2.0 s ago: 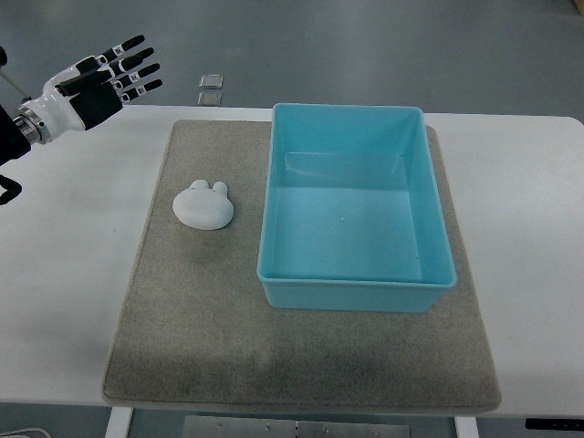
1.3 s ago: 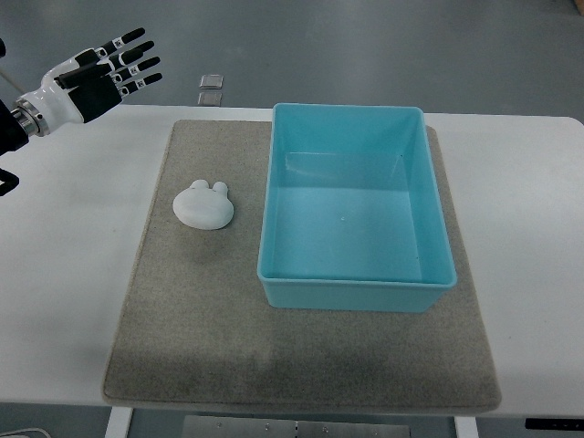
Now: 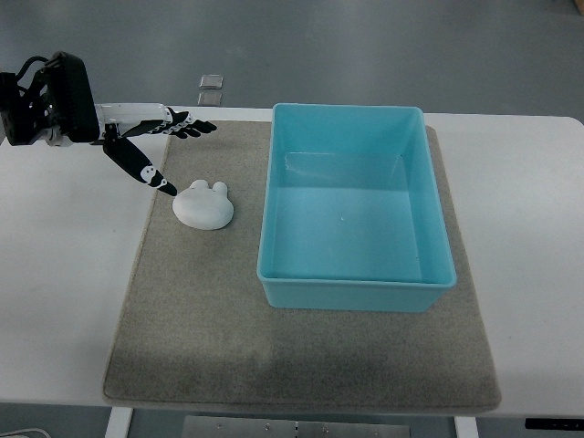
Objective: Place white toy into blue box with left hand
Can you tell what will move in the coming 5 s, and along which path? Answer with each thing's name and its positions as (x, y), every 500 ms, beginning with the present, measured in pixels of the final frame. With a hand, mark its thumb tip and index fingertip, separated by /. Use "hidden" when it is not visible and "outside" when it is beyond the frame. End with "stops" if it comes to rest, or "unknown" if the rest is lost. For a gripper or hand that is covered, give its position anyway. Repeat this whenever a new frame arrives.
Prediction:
white bunny toy: (203, 206) (203, 206) (203, 206) (203, 207) (201, 211) (201, 199) (193, 171) (199, 128) (206, 94) (250, 107) (291, 130)
black and white robot hand: (175, 193)/(215, 128) (174, 219)/(221, 159) (181, 233)/(228, 176) (189, 240)/(233, 194) (198, 232)/(225, 207) (204, 212)/(221, 189) (196, 185)/(212, 161) (203, 143)/(218, 118) (210, 110)/(226, 84) (253, 124)/(274, 98) (293, 147)/(317, 121)

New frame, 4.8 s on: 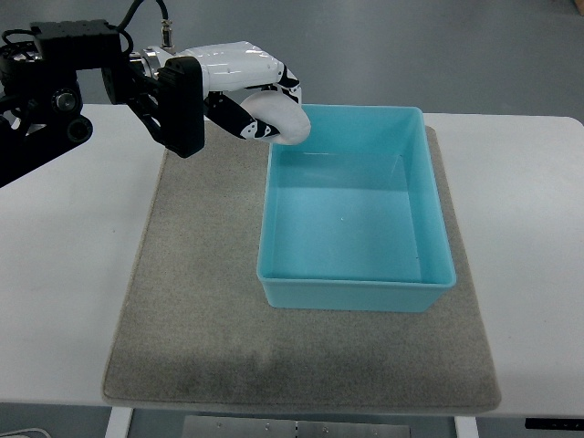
white bunny toy: (276, 115) (311, 151) (318, 169) (318, 192) (308, 223) (321, 215) stops
black and white robot hand: (278, 132)/(301, 106) (313, 166)/(338, 142) (315, 188)/(347, 164) (315, 204)/(356, 173) (309, 195)/(364, 138) (277, 132)/(311, 61) (229, 71)/(249, 15) (180, 39)/(189, 2) (171, 54)/(172, 14) (166, 64)/(162, 25) (166, 69)/(162, 34)

